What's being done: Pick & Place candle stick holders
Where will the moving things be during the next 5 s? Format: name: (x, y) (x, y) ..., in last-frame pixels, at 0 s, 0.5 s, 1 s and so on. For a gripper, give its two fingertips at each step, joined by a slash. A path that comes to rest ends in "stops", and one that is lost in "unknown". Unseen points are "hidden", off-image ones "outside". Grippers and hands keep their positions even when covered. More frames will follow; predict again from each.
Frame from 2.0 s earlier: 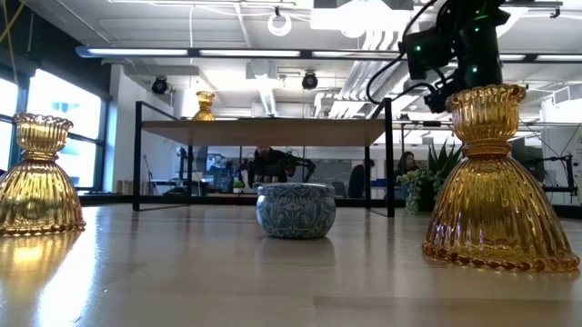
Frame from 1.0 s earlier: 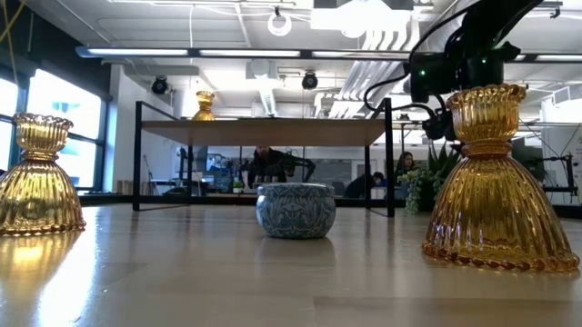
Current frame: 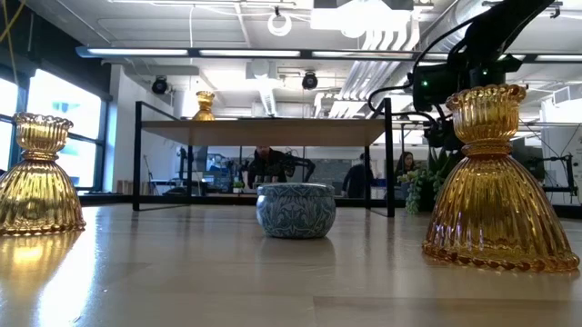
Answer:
pink patterned round tin: hidden hidden hidden hidden (531, 149) (433, 67) (365, 65) (348, 101) (348, 108) (348, 112) (348, 118)
robot's right gripper: (475, 201)/(485, 197) (475, 218)/(483, 212) (483, 219)/(490, 213) (505, 207)/(507, 199) (510, 159)/(516, 159) (415, 48)/(422, 59) (343, 65)/(349, 72) (338, 110)/(346, 114) (338, 111)/(348, 115) (339, 113)/(349, 117) (337, 128)/(348, 131)

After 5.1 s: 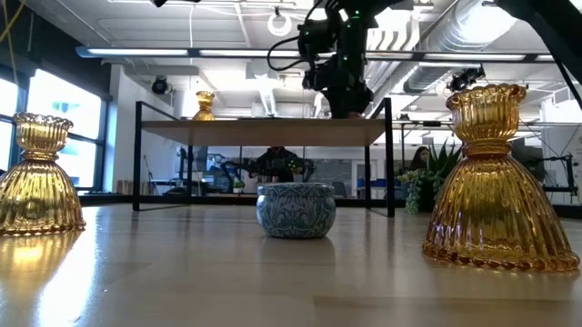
robot's right gripper: (339, 128)/(349, 131) (333, 127)/(342, 129) (334, 127)/(344, 129) (332, 125)/(342, 130) (332, 125)/(343, 130) (330, 124)/(344, 130) (330, 124)/(344, 130) (330, 123)/(344, 130) (330, 122)/(343, 130) (340, 125)/(354, 127) (343, 65)/(354, 76)

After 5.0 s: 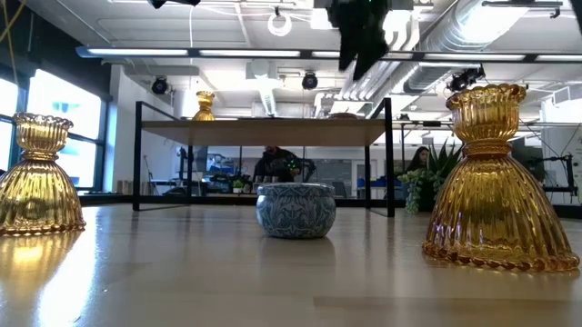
amber glass candlestick holder: (37, 177) (37, 177) (37, 177) (37, 177) (37, 177) (37, 177) (37, 177) (38, 177) (41, 177) (34, 174) (92, 73)
robot's left gripper: (200, 2)/outside (200, 1)/outside (200, 2)/outside (129, 33)/outside (98, 76)/(34, 61) (79, 102)/(18, 90) (80, 112)/(20, 105) (90, 145)/(41, 141) (88, 148)/(46, 140) (75, 147)/(48, 142) (118, 39)/(98, 26)
robot's right gripper: (343, 65)/(354, 76) outside outside outside outside outside outside outside outside outside outside

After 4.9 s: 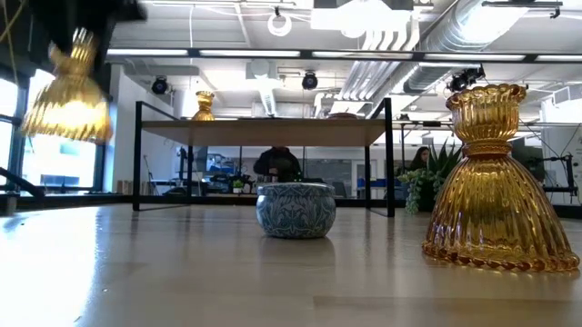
amber glass candlestick holder: (70, 91) (180, 0) (208, 25) (221, 53) (234, 82) (243, 105) (239, 107) (235, 109) stops
robot's left gripper: (100, 73)/(77, 62) outside (207, 7)/outside (216, 44)/(214, 39) (239, 75)/(238, 70) (244, 92)/(244, 88) (245, 93)/(244, 87) (252, 90)/(252, 86) (296, 17)/(295, 9) outside outside

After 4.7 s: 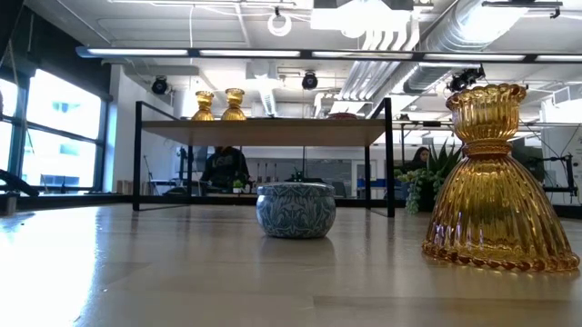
blue patterned round tin: (296, 211) (296, 211) (296, 211) (296, 211) (296, 211) (296, 211) (296, 211) (290, 211) (284, 212) stops
robot's left gripper: outside outside outside (190, 58)/(135, 28) (270, 113)/(244, 88) (286, 113)/(260, 86) (305, 149)/(293, 125) (285, 196)/(281, 181) (294, 190)/(287, 172) (290, 176)/(277, 160) (286, 181)/(276, 171)

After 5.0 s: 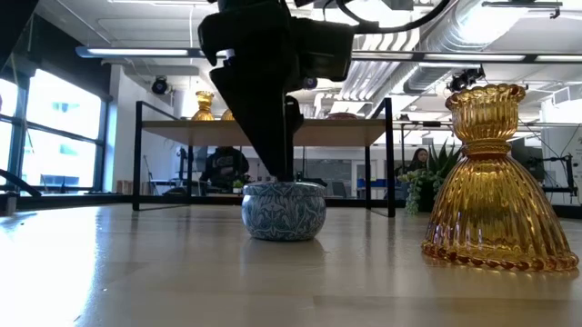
blue patterned round tin: (284, 212) (284, 211) (285, 211) (285, 211) (285, 211) (285, 211) (286, 209) (260, 199) (259, 181) (276, 132) (280, 95)
robot's left gripper: (286, 181)/(276, 171) (284, 184)/(272, 169) (283, 194)/(270, 181) (289, 205)/(272, 195) (297, 219)/(281, 218) (307, 220)/(289, 221) (302, 220)/(290, 214) (260, 217)/(234, 205) (277, 204)/(249, 181) (292, 161)/(268, 132) (298, 95)/(285, 72)

